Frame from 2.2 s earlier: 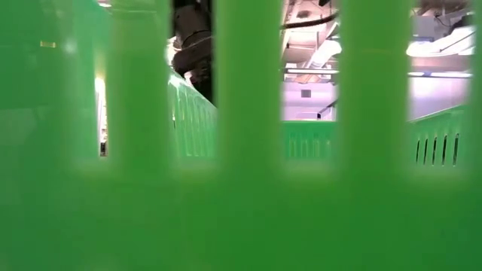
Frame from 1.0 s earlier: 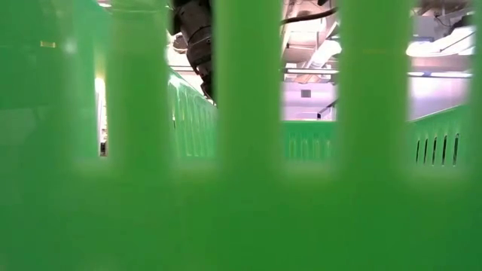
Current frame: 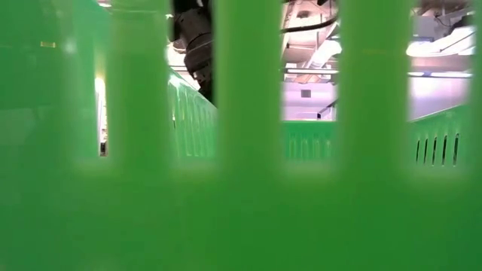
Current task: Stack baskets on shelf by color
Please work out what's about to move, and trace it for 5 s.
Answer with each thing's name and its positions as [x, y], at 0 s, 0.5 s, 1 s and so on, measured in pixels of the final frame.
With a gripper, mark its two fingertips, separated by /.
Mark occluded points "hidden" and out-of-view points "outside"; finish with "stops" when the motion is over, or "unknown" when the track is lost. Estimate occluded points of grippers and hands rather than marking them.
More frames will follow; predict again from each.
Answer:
green slotted basket: [285, 147] [284, 145] [280, 139] hidden [215, 89] [208, 110] [207, 118] [207, 120] hidden hidden hidden
left gripper: [232, 139]/[247, 135] [238, 138]/[242, 137] [239, 113]/[244, 112] [231, 68]/[235, 68] [200, 72]/[203, 71] [191, 94]/[194, 93] [191, 104]/[196, 103] [192, 109]/[200, 107] [191, 111]/[204, 108] [196, 111]/[209, 108] [202, 111]/[214, 108]
right gripper: outside outside outside [313, 4]/[316, 3] [307, 5]/[310, 4] [290, 30]/[293, 30] [287, 27]/[290, 27] [286, 24]/[289, 24] [286, 24]/[289, 24] [288, 26]/[291, 26] [290, 29]/[293, 29]

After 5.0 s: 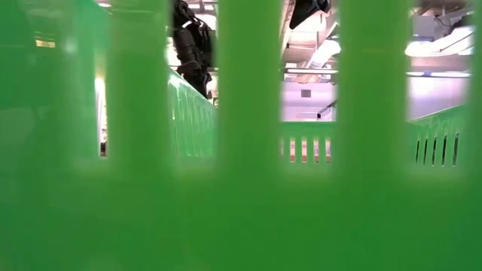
left gripper: [202, 111]/[214, 108] [204, 112]/[216, 109] [206, 113]/[218, 110] [204, 103]/[213, 100] [207, 67]/[220, 64] [208, 62]/[217, 59] [207, 71]/[212, 69] stops
right gripper: [290, 29]/[293, 29] [290, 29]/[293, 29] [290, 29]/[293, 29] [290, 29]/[293, 29] [308, 35]/[312, 35] [347, 59]/[358, 59] [381, 91]/[401, 92] [392, 125]/[421, 127] [394, 151]/[427, 152] [391, 157]/[420, 158] [384, 154]/[407, 156]

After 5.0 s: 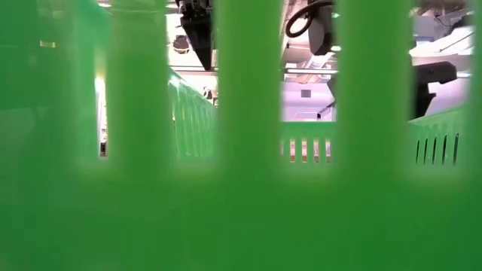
black slotted basket: [426, 152] [426, 152] [403, 142] [370, 88] [336, 53] [314, 53] [308, 39] [298, 32] [272, 49] [252, 70] [242, 90]
left gripper: [206, 72]/[211, 70] [206, 72]/[211, 70] [206, 72]/[211, 70] outside outside outside [282, 31]/[268, 33] [263, 28]/[258, 31] [241, 39]/[239, 41] [225, 62]/[230, 61] [217, 82]/[223, 80]
right gripper: [384, 154]/[407, 156] [388, 163]/[397, 163] [376, 139]/[382, 139] [363, 80]/[369, 80] [347, 45]/[353, 46] [329, 46]/[334, 48] [317, 35]/[322, 37] [311, 28]/[316, 29] outside outside outside

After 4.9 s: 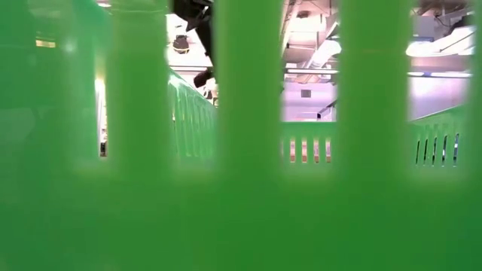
black slotted basket: [242, 87] [241, 99] [240, 108] [240, 110] [240, 112] [240, 110] [240, 109] [236, 100] [231, 85] [229, 75] [230, 74]
left gripper: [218, 79]/[223, 78] [216, 92]/[221, 91] [214, 104]/[219, 102] [214, 107]/[220, 105] [215, 109]/[220, 107] [215, 106]/[221, 104] [215, 105]/[221, 104] [217, 99]/[222, 97] [219, 88]/[225, 86] [221, 81]/[226, 78] [219, 80]/[228, 77]
right gripper: outside outside outside outside outside outside outside [306, 31]/[316, 33] [277, 51]/[288, 57] [258, 71]/[270, 78] [259, 86]/[268, 90]

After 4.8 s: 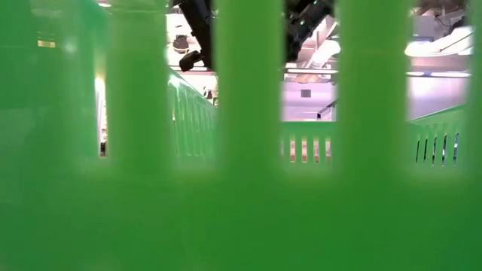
left gripper: [221, 80]/[226, 78] [218, 80]/[232, 75] [233, 41]/[249, 36] [224, 18]/[240, 11] [223, 18]/[237, 11] [222, 19]/[235, 11] stops
right gripper: [256, 81]/[267, 87] [264, 92]/[268, 94] [270, 98]/[274, 100] [270, 90]/[274, 93] [269, 99]/[273, 101] [268, 107]/[273, 109] [267, 115]/[272, 117] [263, 126]/[267, 127] [260, 132]/[265, 133] [256, 130]/[266, 132] [259, 113]/[271, 116]

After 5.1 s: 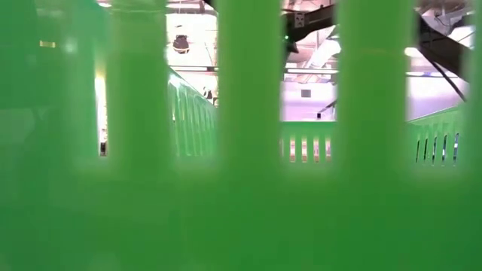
white basket: hidden hidden hidden hidden hidden hidden hidden hidden [202, 66] [255, 36] [247, 56]
left gripper: [221, 19]/[233, 11] [182, 32]/[193, 32] [147, 64]/[162, 60] outside outside outside outside outside [206, 64]/[212, 54] [237, 26]/[242, 23] [227, 50]/[232, 46]
right gripper: [260, 109]/[273, 112] [270, 81]/[282, 84] [339, 41]/[354, 41] outside outside outside outside outside outside outside [260, 36]/[273, 42]

